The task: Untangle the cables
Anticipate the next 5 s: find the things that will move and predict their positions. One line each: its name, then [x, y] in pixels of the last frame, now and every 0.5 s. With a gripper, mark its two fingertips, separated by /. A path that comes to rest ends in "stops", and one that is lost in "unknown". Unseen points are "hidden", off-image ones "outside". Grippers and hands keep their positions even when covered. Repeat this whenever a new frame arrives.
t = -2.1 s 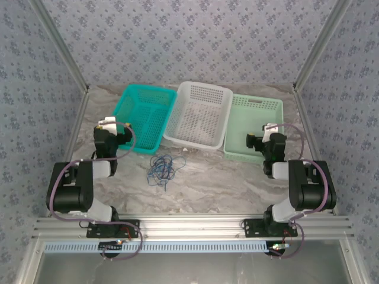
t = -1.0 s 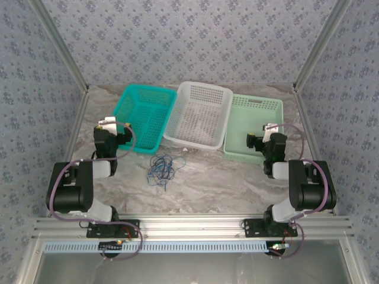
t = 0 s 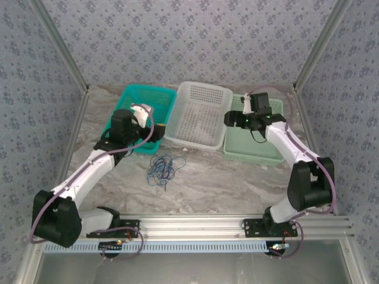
teal basket: [140, 118] [140, 118] [139, 116] [135, 112] stops
light green basket: [255, 130] [255, 130] [255, 130] [255, 130] [257, 129] [262, 128] stops
robot's left gripper: [145, 118]/[162, 125] [156, 140]/[167, 147] [156, 142]/[159, 144] [153, 136]/[156, 137] [156, 136]/[159, 137] [156, 136]/[167, 138] [144, 130]/[163, 131] [134, 137]/[155, 136] [136, 142]/[156, 142] [134, 144]/[154, 146] [135, 154]/[154, 154]
robot's right gripper: [227, 119]/[243, 120] [223, 134]/[239, 135] [224, 137]/[241, 139] [226, 144]/[242, 144] [227, 153]/[243, 152] [239, 150]/[255, 150] [202, 152]/[215, 146] [181, 167]/[191, 163] [177, 162]/[188, 159] stops

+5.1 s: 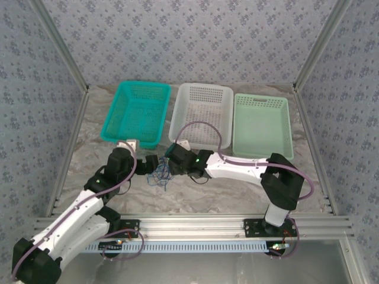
blue cable: [163, 170] [167, 171] [177, 171] [185, 173] [187, 174] [189, 174] [199, 175] stops
purple cable: [161, 167] [165, 167] [172, 167] [180, 166] [182, 167] [182, 166] [181, 163] stops
purple cable: [162, 169] [166, 169] [175, 169] [183, 170] [185, 171] [187, 170] [195, 171] stops
purple cable: [162, 171] [166, 171] [176, 171] [185, 173] [187, 173] [188, 173] [197, 174] stops
robot's left gripper: [135, 157]/[155, 156] [137, 161]/[155, 159] [146, 163]/[162, 163] [160, 168]/[175, 171] [168, 167]/[176, 170] [173, 168]/[174, 168] [163, 151]/[164, 151] [171, 150]/[171, 150] [177, 152]/[177, 152] [177, 151]/[177, 151] [172, 149]/[172, 149]
robot's right gripper: [174, 165]/[185, 163] [168, 175]/[174, 173] [189, 171]/[189, 171] [194, 179]/[194, 179] [198, 176]/[198, 176] [201, 177]/[201, 176] [216, 177]/[219, 177] [211, 167]/[225, 162] [190, 158]/[204, 152] [178, 153]/[190, 146] [173, 152]/[184, 144]

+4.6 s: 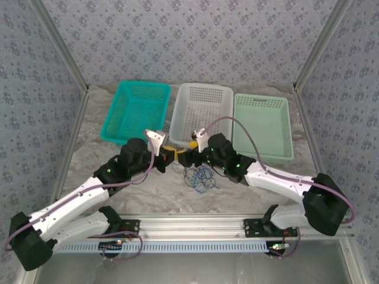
purple cable: [180, 163] [179, 163] [179, 162] [179, 162] [180, 160] [182, 155] [185, 147] [187, 131] [188, 123] [189, 120] [196, 113]
purple cable: [195, 173] [195, 173] [195, 173] [195, 173] [195, 173] [195, 172] [195, 171] [196, 169] [196, 168] [196, 167] [198, 165]
robot's left gripper: [176, 151]/[176, 151] [173, 149]/[173, 149] [172, 145]/[173, 145] [174, 146]/[174, 146] [175, 144]/[175, 144] [169, 142]/[174, 144] [148, 143]/[167, 147] [158, 144]/[175, 150] [169, 140]/[185, 147] [184, 141]/[198, 148] [197, 149]/[207, 154]
robot's right gripper: [177, 153]/[189, 145] [173, 153]/[184, 145] [176, 160]/[185, 152] [177, 163]/[186, 153] [170, 165]/[178, 155] [171, 161]/[171, 160] [177, 130]/[178, 130] [185, 109]/[185, 109] [184, 102]/[184, 102] [183, 99]/[183, 99] [185, 96]/[185, 96]

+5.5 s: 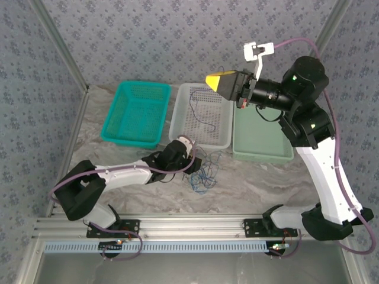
purple cable: [203, 105] [211, 102] [219, 104] [203, 114] [199, 125] [195, 135] stops
purple cable: [200, 163] [200, 163] [200, 163] [200, 163] [200, 163] [200, 163] [200, 163] [199, 162] [199, 162] [198, 160] [198, 150]
robot's left gripper: [191, 157]/[200, 161] [186, 158]/[196, 162] [174, 155]/[188, 160] [167, 159]/[182, 163] [167, 161]/[182, 165] [174, 161]/[187, 166] [182, 157]/[193, 161] [189, 160]/[193, 161] [194, 159]/[194, 159] [194, 151]/[195, 151] [194, 143]/[194, 143]
robot's right gripper: [208, 79]/[208, 79] [209, 73]/[210, 73] [209, 80]/[209, 80] [199, 97]/[200, 97] [197, 109]/[203, 111] [207, 118]/[220, 118] [219, 142]/[231, 141] [221, 146]/[232, 145] [221, 148]/[233, 147] [206, 158]/[220, 156] [199, 159]/[214, 158]

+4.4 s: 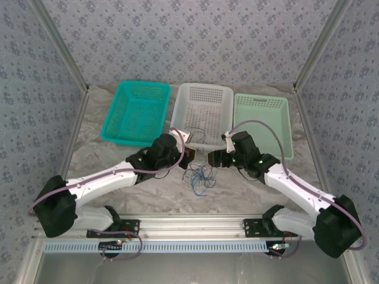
purple cable: [198, 162] [198, 152] [198, 143] [198, 134] [196, 124] [197, 114] [197, 80] [197, 76] [197, 80] [197, 99] [201, 115]
robot's left gripper: [195, 151]/[195, 151] [193, 144]/[193, 144] [197, 134]/[197, 134] [194, 109]/[195, 109] [191, 91]/[191, 92] [191, 79]/[191, 80] [186, 47]/[187, 47] [193, 40]/[193, 41] [192, 46]/[192, 46] [198, 67]/[198, 67] [193, 84]/[204, 86]
robot's right gripper: [209, 156]/[222, 154] [201, 159]/[216, 158] [195, 168]/[210, 166] [198, 168]/[214, 166] [201, 170]/[217, 169] [201, 170]/[217, 169] [203, 172]/[220, 171] [210, 164]/[229, 163] [221, 167]/[240, 166] [224, 169]/[240, 170] [223, 171]/[239, 172]

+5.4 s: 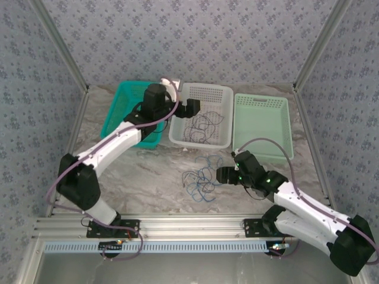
purple cable: [198, 181] [198, 181] [198, 181] [201, 176] [205, 166] [203, 165] [202, 164] [200, 163] [201, 158] [201, 153] [200, 151]
robot's left gripper: [181, 98]/[199, 102] [172, 126]/[191, 133] [160, 135]/[179, 140] [159, 138]/[178, 142] [173, 142]/[189, 150] [180, 143]/[195, 152] [186, 132]/[199, 145] [198, 136]/[203, 143] [201, 138]/[201, 138] stops
robot's right gripper: [219, 173]/[233, 173] [207, 175]/[221, 173] [208, 174]/[216, 172] [213, 158]/[213, 158] [214, 145]/[214, 145] [212, 141]/[212, 141] [208, 145]/[208, 145] [206, 148]/[206, 148] [209, 147]/[210, 146] [210, 142]/[220, 137] [212, 141]/[227, 136]

